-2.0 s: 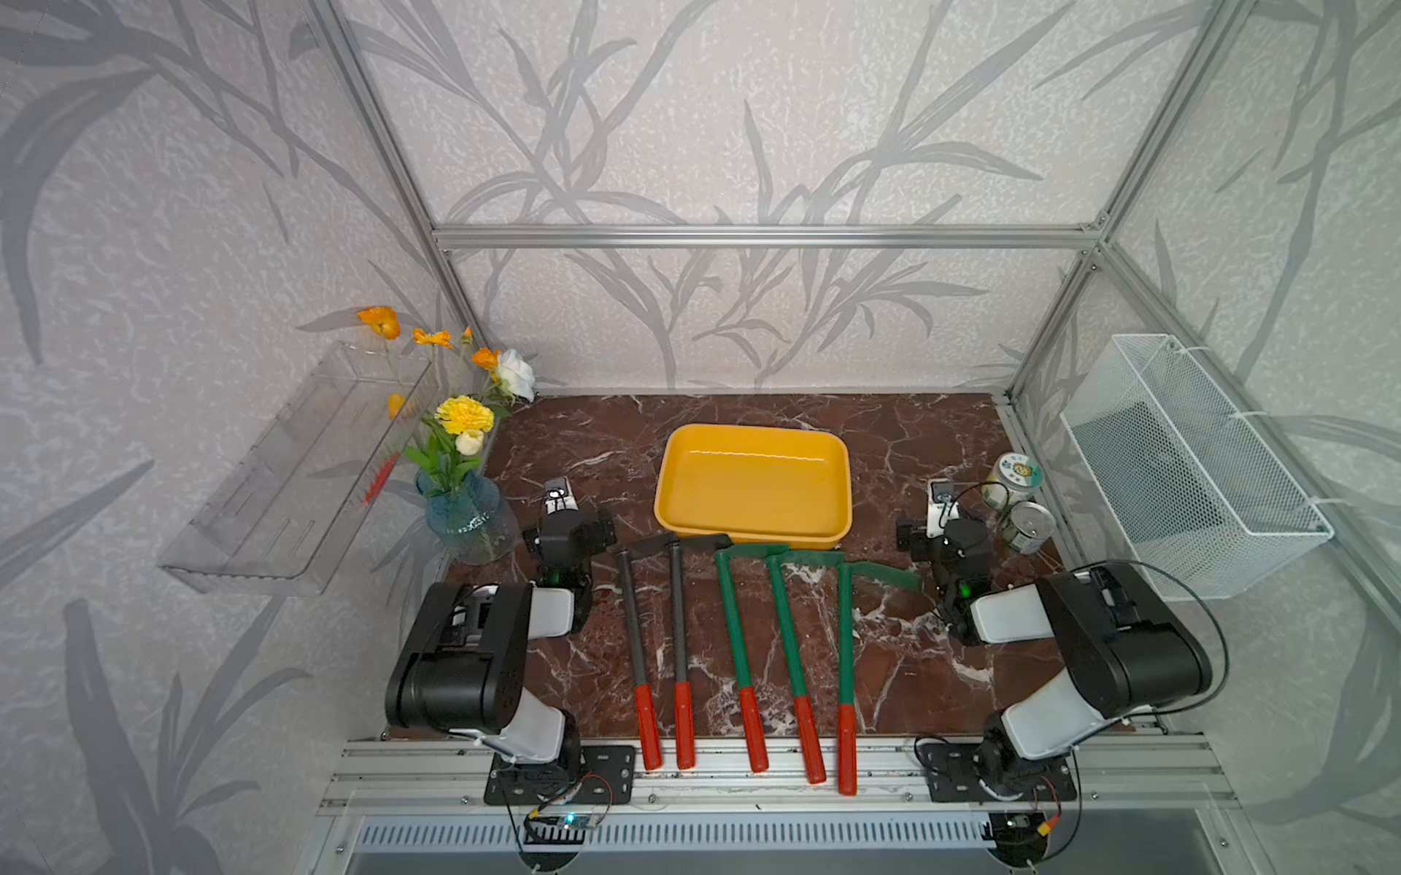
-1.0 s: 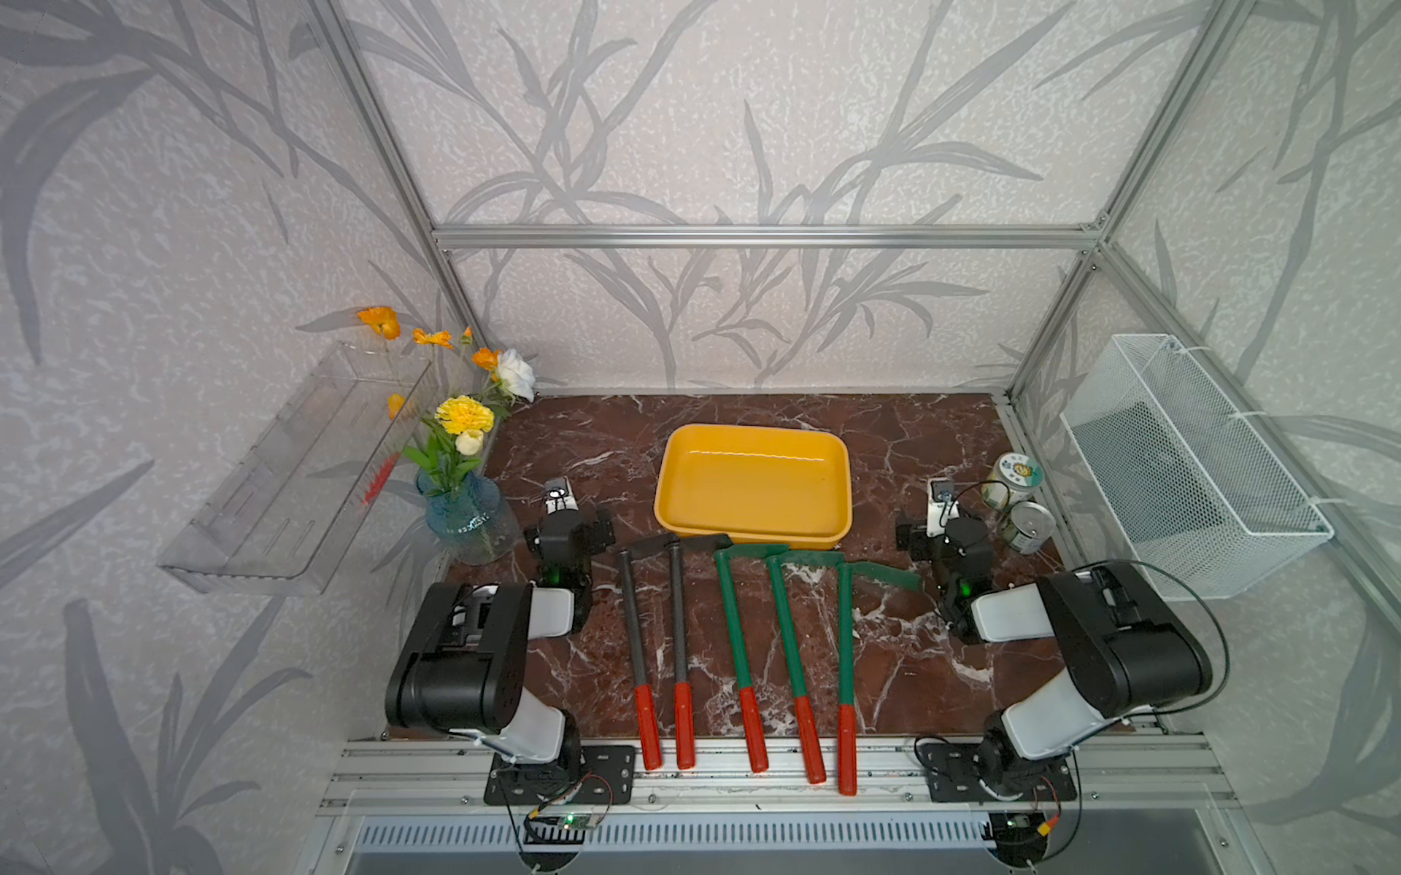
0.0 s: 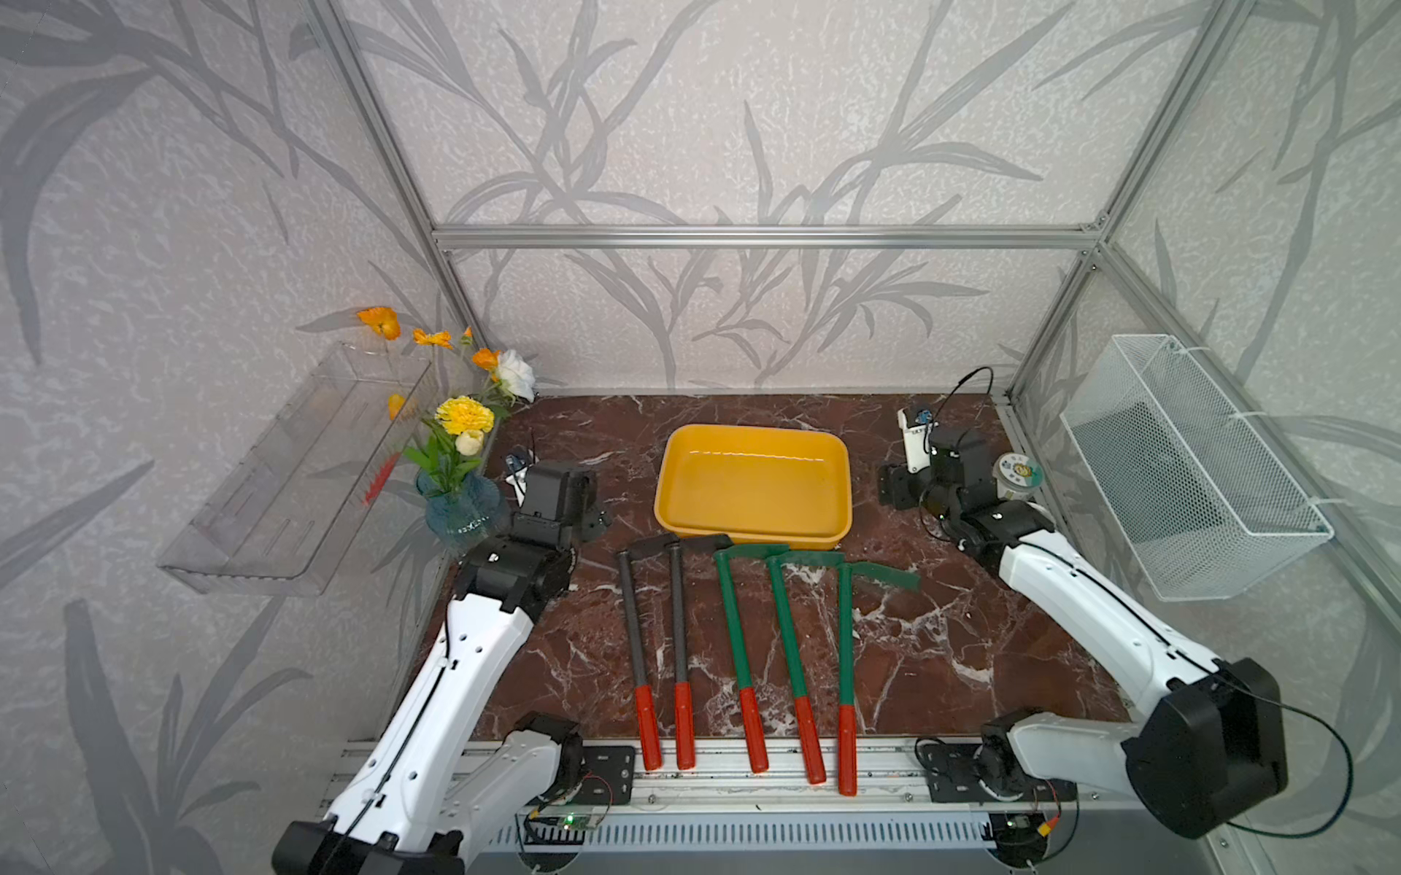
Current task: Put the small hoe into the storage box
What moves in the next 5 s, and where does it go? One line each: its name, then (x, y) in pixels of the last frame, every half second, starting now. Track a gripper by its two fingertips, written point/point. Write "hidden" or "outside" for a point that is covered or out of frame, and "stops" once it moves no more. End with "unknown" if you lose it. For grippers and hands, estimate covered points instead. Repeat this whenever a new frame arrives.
dark hoe with red handle: (641, 647) (641, 647) (641, 647) (641, 647) (641, 647) (641, 647) (641, 605) (641, 562) (656, 513) (690, 468) (714, 464)
robot's left gripper: (546, 523)/(591, 498) (593, 635)/(629, 603) (611, 633)/(651, 613) (621, 648)/(656, 634) (627, 651)/(649, 640) (631, 648)/(645, 640) (627, 650)/(638, 645) (615, 599)/(628, 595) (656, 504)/(666, 509) (698, 431)/(704, 440) (714, 455)/(719, 463)
robot's right gripper: (875, 465)/(922, 455) (870, 477)/(914, 467) (864, 491)/(906, 483) (863, 497)/(905, 488) (864, 497)/(906, 488) (863, 497)/(905, 489) (863, 499)/(904, 492) (859, 501)/(899, 494) (857, 487)/(895, 485) (845, 480)/(872, 484) (841, 494)/(856, 496)

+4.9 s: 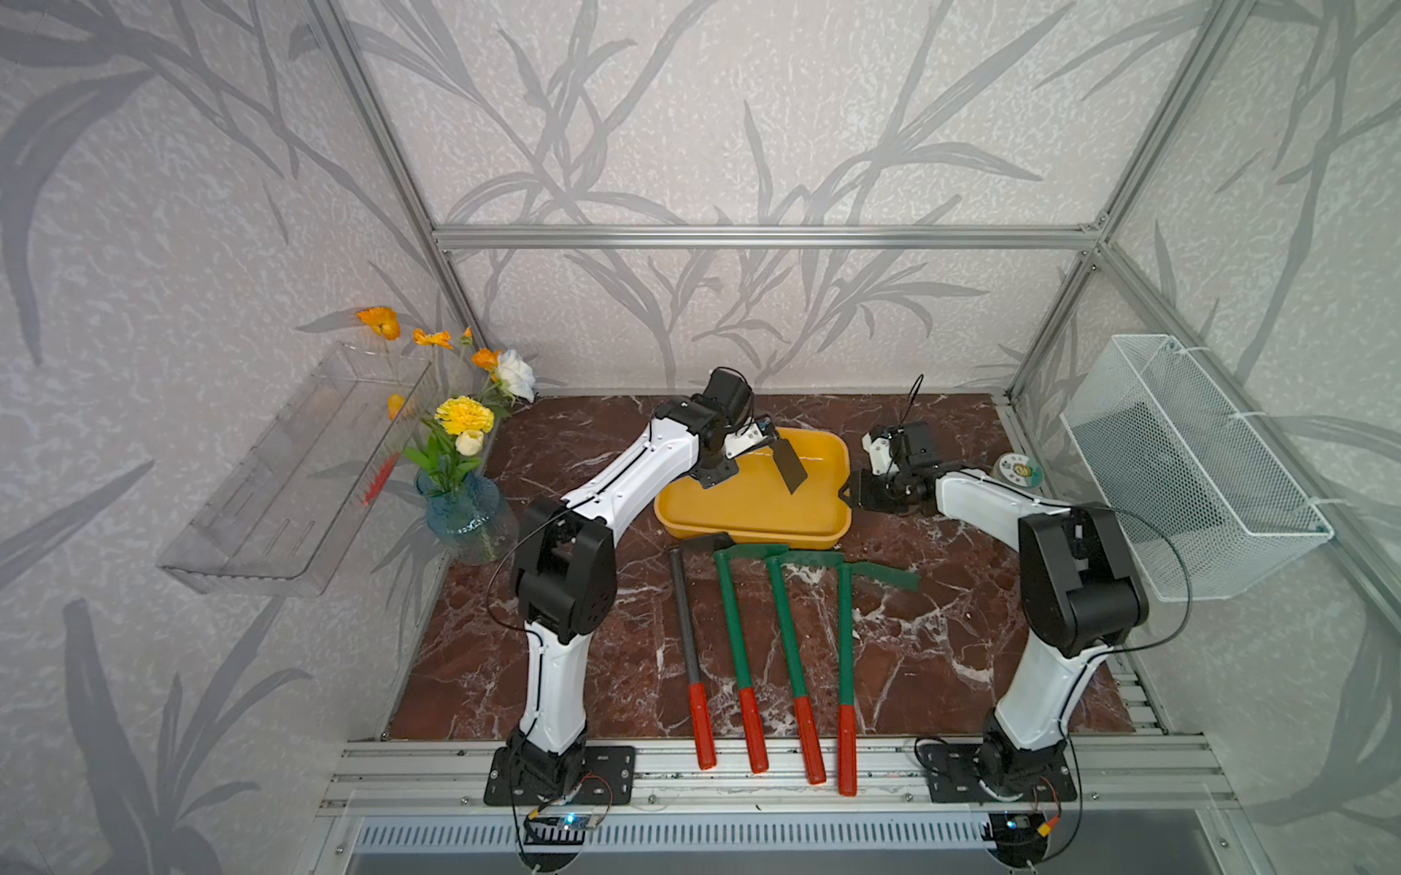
dark hoe with red handle: (709, 466) (733, 455) (738, 457) (742, 454) stops
robot's left gripper: (709, 457)/(714, 466) (743, 435)/(746, 444) (756, 448)/(758, 456) (757, 435)/(759, 451) (753, 422)/(759, 459) (718, 340)/(749, 375) (654, 469)/(694, 475) (651, 600)/(682, 590) (667, 618)/(697, 601) (664, 631)/(695, 619) (675, 622)/(696, 614)
robot's right gripper: (840, 493)/(859, 497) (839, 494)/(852, 496) (838, 494)/(851, 495) (837, 495)/(850, 496) (837, 497)/(849, 497) (846, 485)/(859, 487) (867, 443)/(882, 444) (872, 452)/(887, 453) (871, 463)/(886, 465) (867, 469)/(881, 471) (864, 474)/(879, 476)

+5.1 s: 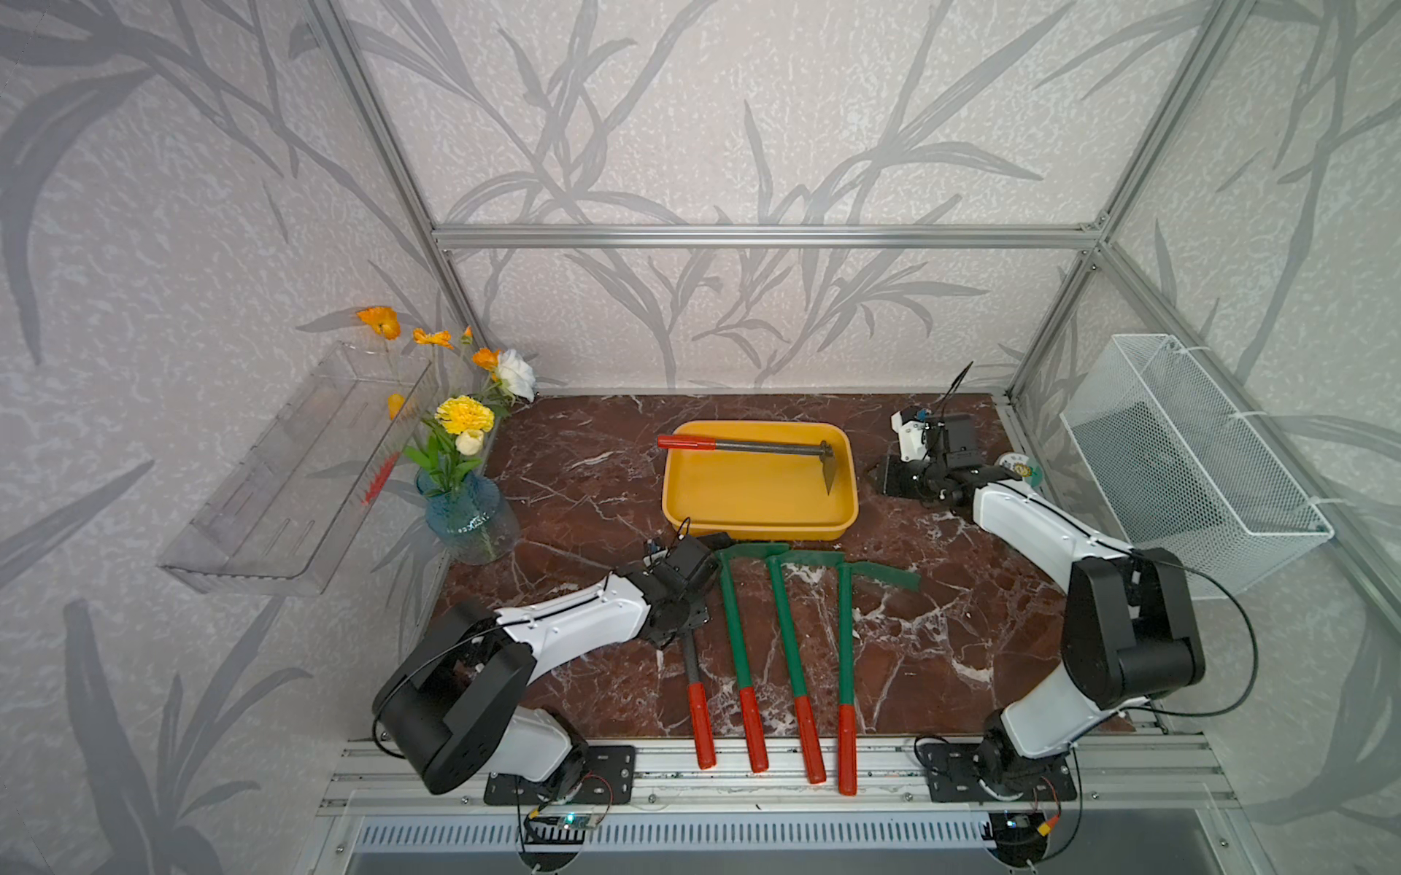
dark hoe with red handle: (694, 647) (691, 649) (676, 663) (654, 645) (659, 553) (692, 493) (726, 467) (735, 464) stops
green hoe with red handle: (744, 652) (746, 653) (758, 659) (779, 672) stops
robot's left gripper: (676, 622)/(695, 615) (679, 622)/(689, 619) (662, 641)/(673, 639) (645, 611)/(656, 612) (660, 498)/(671, 502) (699, 470)/(705, 479) (744, 430)/(747, 439) (749, 451)/(752, 459) (760, 464)/(762, 472) (767, 458)/(768, 467) (768, 454)/(770, 472)

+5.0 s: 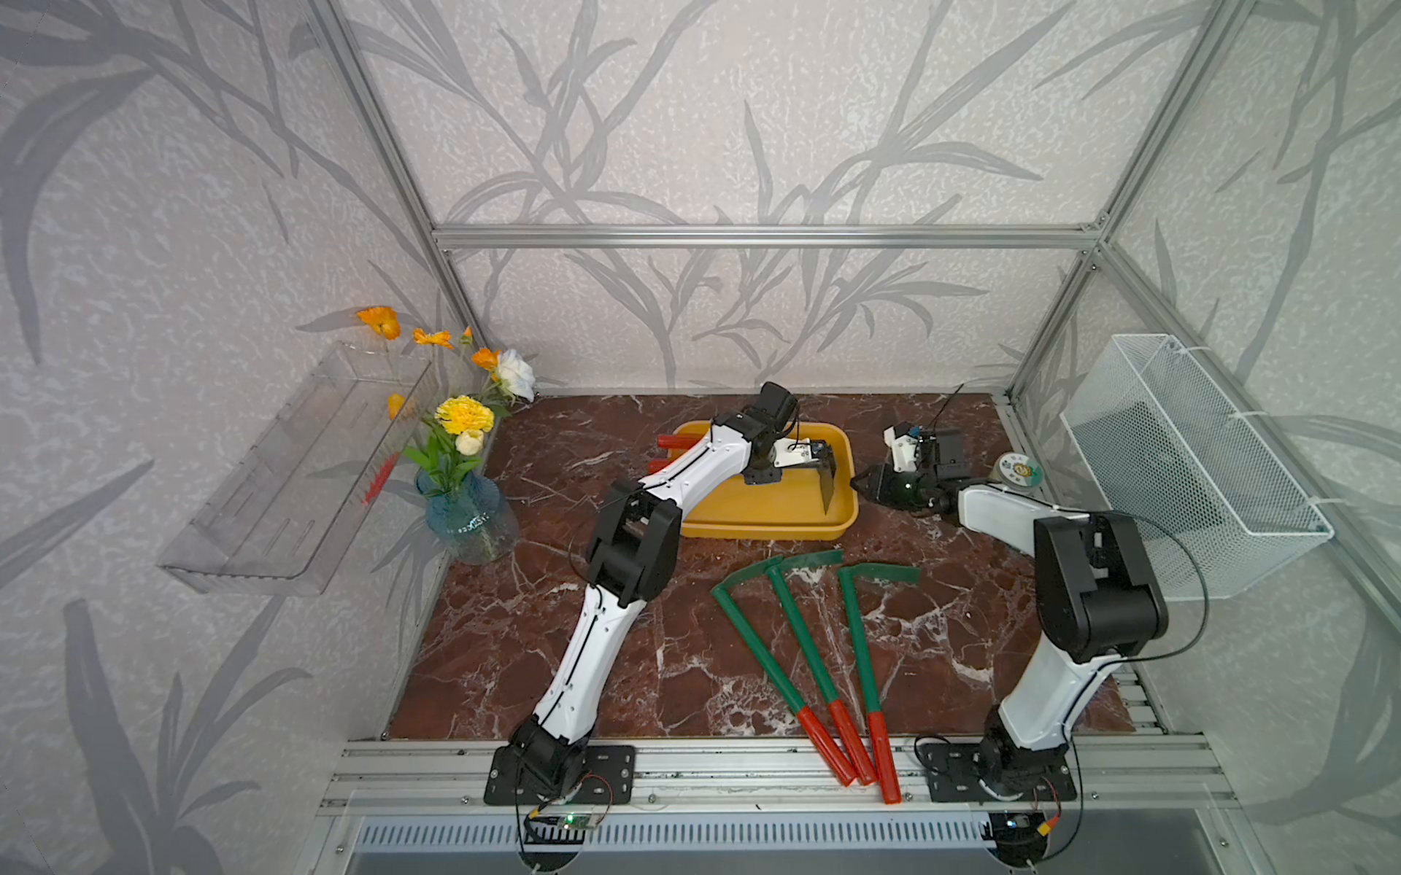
robot's left gripper: (768, 455)/(770, 471) (763, 443)/(766, 467) (755, 399)/(763, 426) (706, 440)/(727, 463) (681, 538)/(706, 540) (718, 619)/(745, 601) (737, 655)/(762, 629) (753, 654)/(774, 628) (747, 661)/(762, 644) stops

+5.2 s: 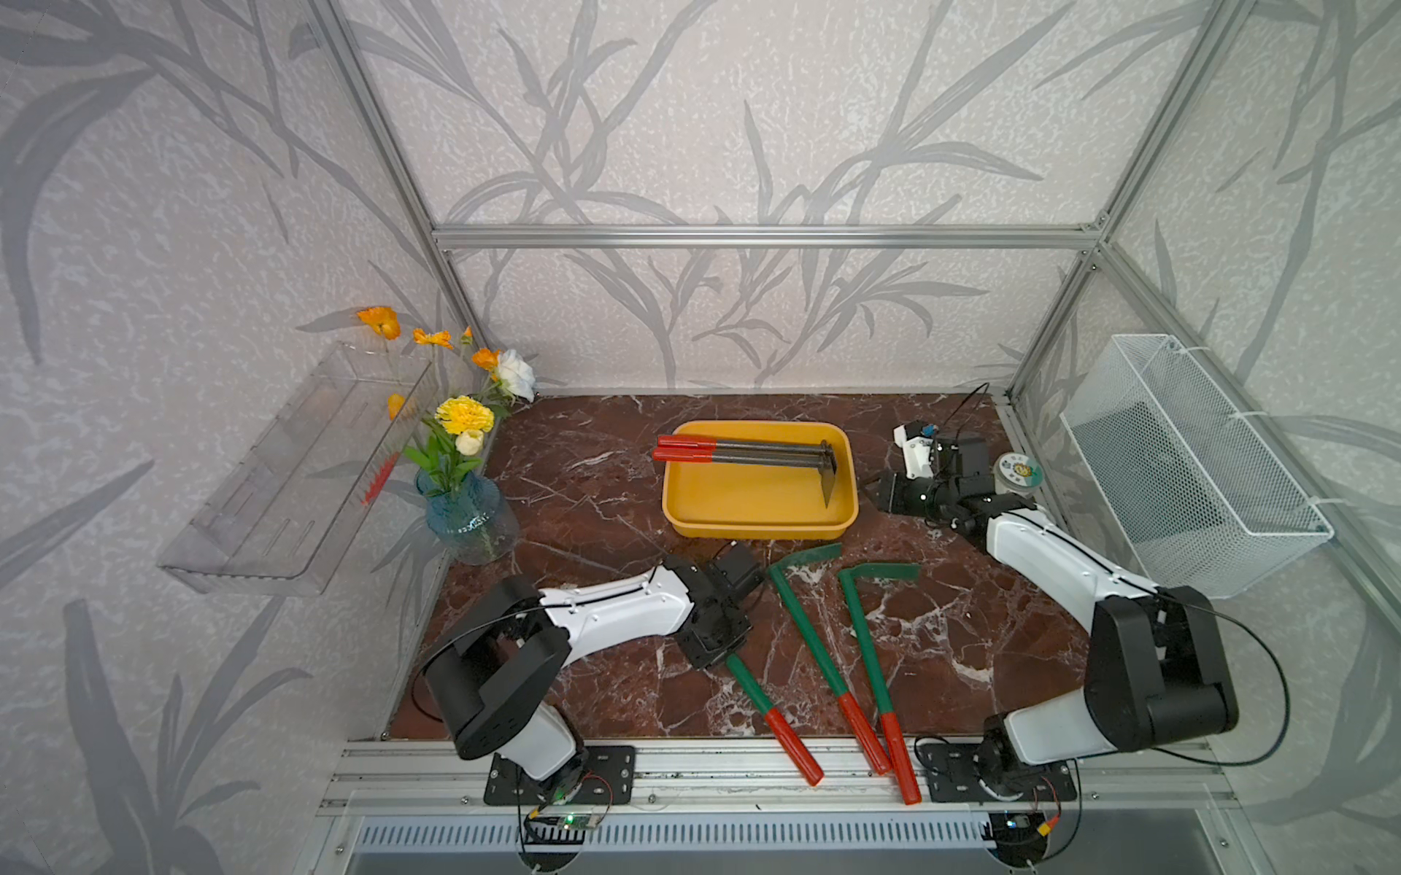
green hoe with red handle: (751, 676) (694, 612) (678, 521) (716, 466) (732, 470) (736, 479) stops
robot's left gripper: (724, 658)/(733, 650) (675, 578)/(687, 576) (678, 483)/(687, 489) (724, 447)/(729, 456) (747, 460)/(750, 469) (758, 475)/(761, 483) (758, 478)/(760, 486) (747, 475)/(750, 483) (746, 466)/(751, 484) (755, 464)/(761, 482) (729, 408)/(742, 430)

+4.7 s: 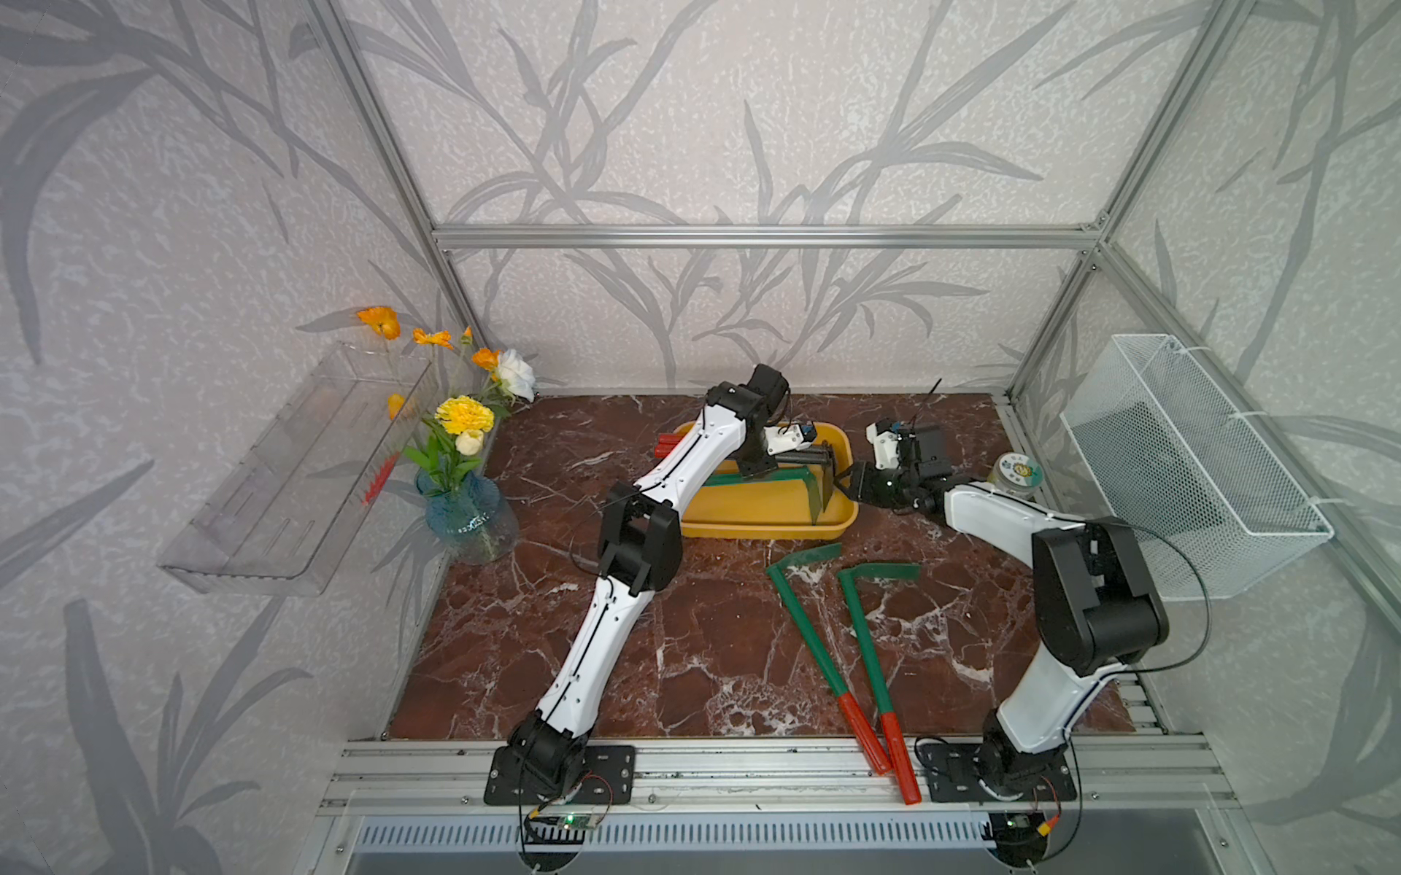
robot's left gripper: (757, 456)/(763, 476) (664, 399)/(685, 414) (627, 506)/(649, 501) (620, 495)/(642, 487) (641, 486)/(662, 480) (656, 472)/(676, 467) (645, 467)/(665, 463) (632, 468)/(652, 465) (653, 465)/(672, 462) (659, 467)/(677, 464) (649, 451)/(674, 453)
robot's right gripper: (835, 481)/(848, 485) (835, 482)/(849, 486) (829, 484)/(843, 487) (830, 489)/(843, 492) (830, 489)/(843, 492) (831, 489)/(844, 492) (832, 491)/(846, 494) (832, 491)/(846, 494) (832, 491)/(846, 494) (832, 491)/(846, 494) (860, 460)/(875, 463)

